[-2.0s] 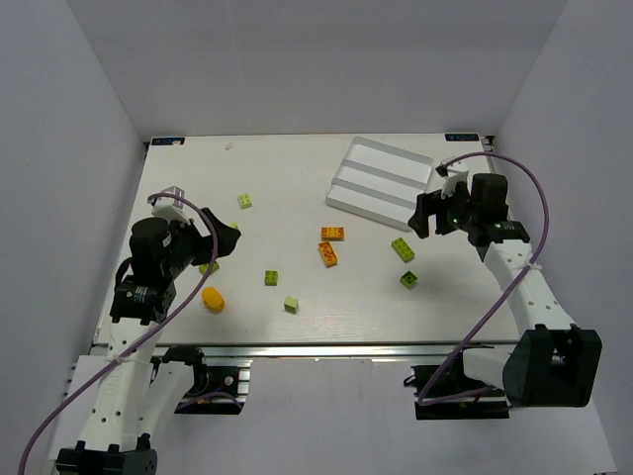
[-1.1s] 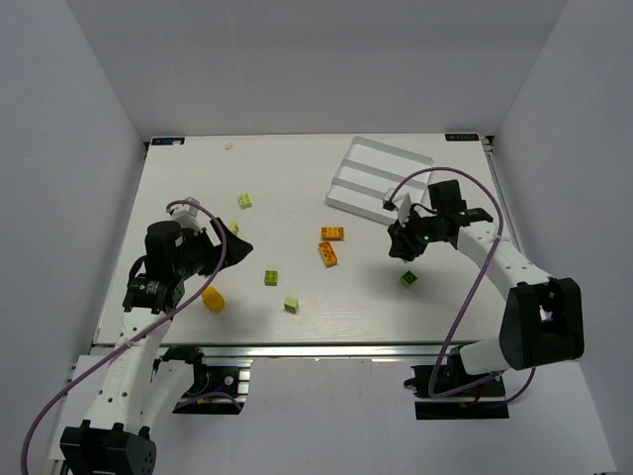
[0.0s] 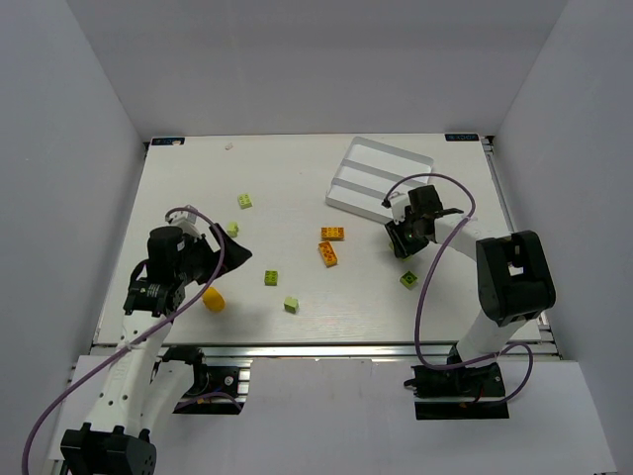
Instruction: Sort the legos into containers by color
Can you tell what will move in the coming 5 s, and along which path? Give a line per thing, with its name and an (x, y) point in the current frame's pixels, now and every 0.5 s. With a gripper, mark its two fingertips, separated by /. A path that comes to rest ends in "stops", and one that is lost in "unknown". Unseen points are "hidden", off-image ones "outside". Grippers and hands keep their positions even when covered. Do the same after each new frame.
long lime green brick: hidden (380, 193) (382, 195) (382, 196) (379, 205) stops
square lime green brick: (408, 280) (408, 280) (408, 280) (408, 280) (408, 280) hidden hidden hidden hidden (403, 208) hidden
left gripper: (251, 253)/(233, 269) (241, 250)/(213, 273) (236, 248)/(205, 273) (236, 253)/(201, 276) (234, 258)/(190, 281) (236, 257)/(191, 282) (236, 259)/(192, 286) stops
right gripper: (398, 256)/(410, 251) (379, 200)/(387, 189) (381, 200)/(388, 190) (380, 201)/(388, 191) (387, 200)/(383, 178) (405, 302)/(394, 274) (405, 289)/(392, 262) (404, 271)/(394, 253) (394, 225)/(385, 210) (394, 213)/(382, 185) (402, 246)/(379, 232)

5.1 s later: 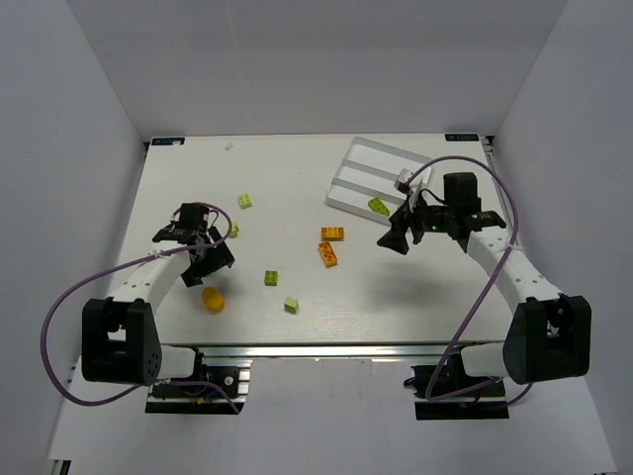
lime green brick: hidden hidden (219, 256) (258, 221) (328, 187) (352, 196) (356, 200) stops
left gripper: (233, 263)/(190, 287) (230, 265)/(195, 281) (229, 252)/(208, 261) (265, 216)/(248, 227) (336, 183)/(319, 191) (359, 185)/(334, 193) (343, 179)/(311, 187) (287, 201)/(259, 213) (230, 252)/(203, 276) (224, 265)/(192, 296) (225, 274)/(188, 312)
right gripper: (405, 253)/(378, 242) (406, 260)/(378, 248) (405, 256)/(381, 245) (403, 241)/(389, 233) (408, 234)/(396, 224) (411, 243)/(395, 229) (404, 255)/(382, 242) (361, 266)/(336, 253) (296, 276)/(273, 255) (283, 279)/(263, 262) (276, 281)/(261, 269)

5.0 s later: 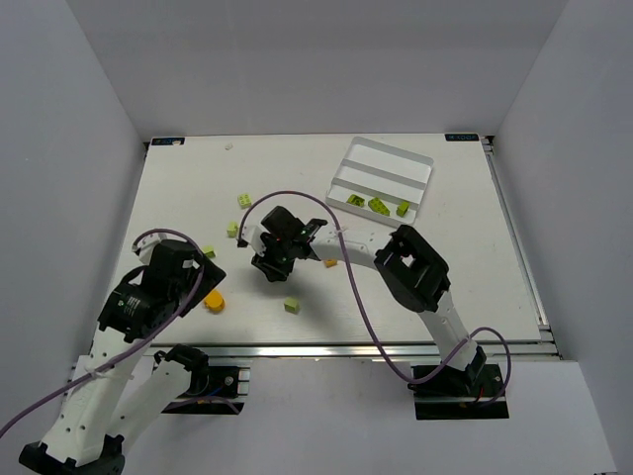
long orange brick: (327, 253) (327, 253) (327, 253) (327, 253) (327, 253) (327, 253) (327, 253) (327, 253) (328, 253) (329, 248) (325, 238)
left gripper: (226, 274)/(188, 313) (245, 264)/(199, 299) (252, 260)/(204, 289) (257, 256)/(207, 283) (241, 237)/(196, 266) (228, 244)/(185, 282) (220, 253)/(175, 292) (218, 255)/(172, 295) (218, 262)/(173, 303) (218, 267)/(174, 308) (221, 277)/(178, 318)
right gripper: (276, 281)/(261, 269) (317, 219)/(305, 206) (354, 198)/(343, 186) (360, 196)/(345, 175) (366, 244)/(346, 238) (347, 258)/(332, 240) (333, 253)/(319, 227) (333, 253)/(318, 235) (335, 253)/(321, 257) (336, 250)/(324, 251) (352, 228)/(339, 216)

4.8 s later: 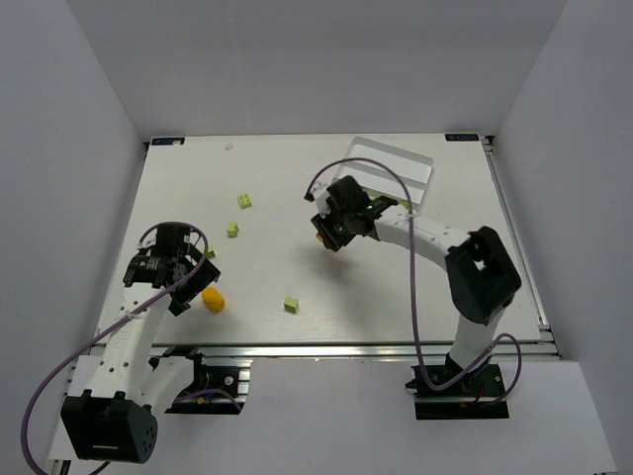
long orange brick: (325, 238) hidden hidden (392, 184) stops
rounded yellow-orange brick: (213, 299) (213, 299) (213, 299) (213, 299) (217, 288) (224, 268) (300, 182) (351, 171) (359, 174) stops
left gripper: (220, 274)/(177, 316) (224, 283)/(181, 324) (225, 284)/(182, 323) (226, 286)/(186, 323) (228, 277)/(196, 308) (232, 260)/(211, 282) (305, 177)/(288, 195) (355, 166)/(339, 182) (364, 169)/(347, 186) (366, 162)/(342, 187) (295, 164)/(259, 185)
right gripper: (334, 248)/(321, 237) (391, 183)/(380, 166) (399, 189)/(385, 175) (401, 198)/(382, 188) (401, 209)/(381, 200) (399, 220)/(381, 211) (411, 214)/(397, 205) (418, 218)/(406, 208) (420, 228)/(408, 215) (412, 247)/(393, 229) (349, 288)/(348, 262)

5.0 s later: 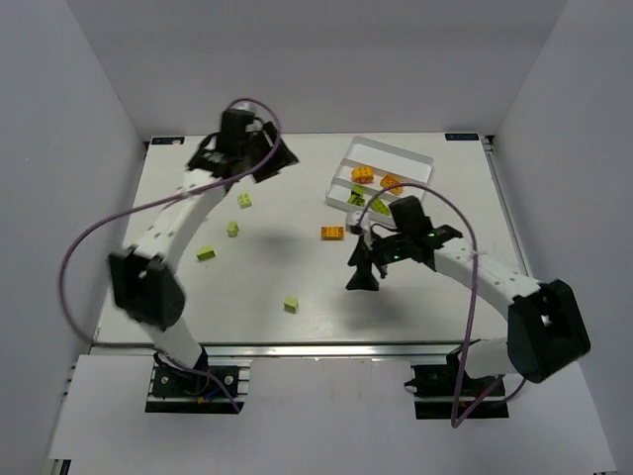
long orange brick: (332, 234) (332, 234) (332, 234) (332, 234) (367, 191) (387, 175) (383, 186) stops
pale green sloped brick: (291, 305) (291, 305) (291, 305) (291, 305) (291, 305) (291, 305) (291, 305) (291, 305) (291, 305) hidden (292, 289)
left gripper: (298, 160)/(261, 181) (253, 236)/(221, 260) (241, 259)/(208, 285) (242, 265)/(205, 294) (247, 268)/(202, 297) (248, 265)/(199, 291) (248, 263)/(199, 288) (244, 261)/(198, 287) (234, 266)/(189, 299) (227, 276)/(183, 315) (228, 277)/(183, 315)
right gripper: (349, 289)/(349, 263) (341, 261)/(322, 239) (338, 247)/(320, 229) (336, 241)/(328, 226) (369, 200)/(366, 183) (392, 182)/(385, 161) (391, 187)/(382, 163) (349, 277)/(342, 252) (316, 313)/(302, 293) (299, 312)/(280, 297) (308, 282)/(294, 269)

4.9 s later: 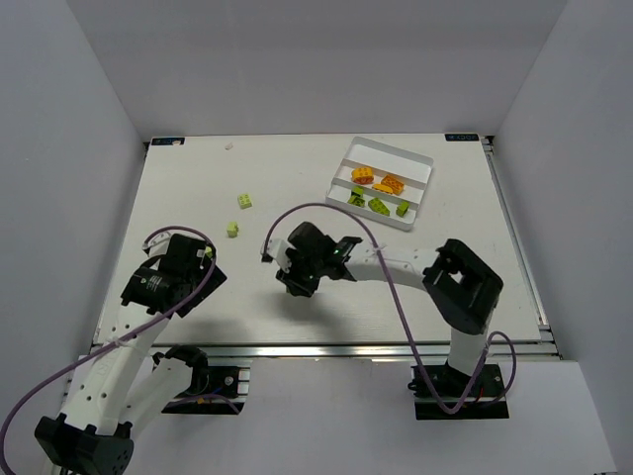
pale green sloped brick: (292, 289) hidden hidden (416, 174) hidden hidden hidden hidden hidden hidden hidden
small lime green brick: (206, 253) hidden hidden (206, 253) (206, 253) (208, 256) (208, 253) hidden hidden (168, 223) (174, 220)
left gripper: (226, 278)/(182, 317) (237, 269)/(193, 304) (241, 267)/(194, 301) (236, 243)/(194, 270) (231, 238)/(193, 264) (227, 245)/(199, 269) (216, 247)/(203, 264) (214, 243)/(206, 249) (200, 216)/(177, 244) (181, 199)/(160, 223) (181, 209)/(165, 233)
right gripper: (299, 296)/(284, 283) (386, 161)/(377, 149) (411, 167)/(404, 156) (418, 170)/(406, 162) (390, 203)/(393, 183) (380, 217)/(387, 194) (380, 224)/(387, 202) (381, 228)/(387, 207) (378, 229)/(385, 208) (377, 235)/(384, 214) (376, 235)/(383, 214)

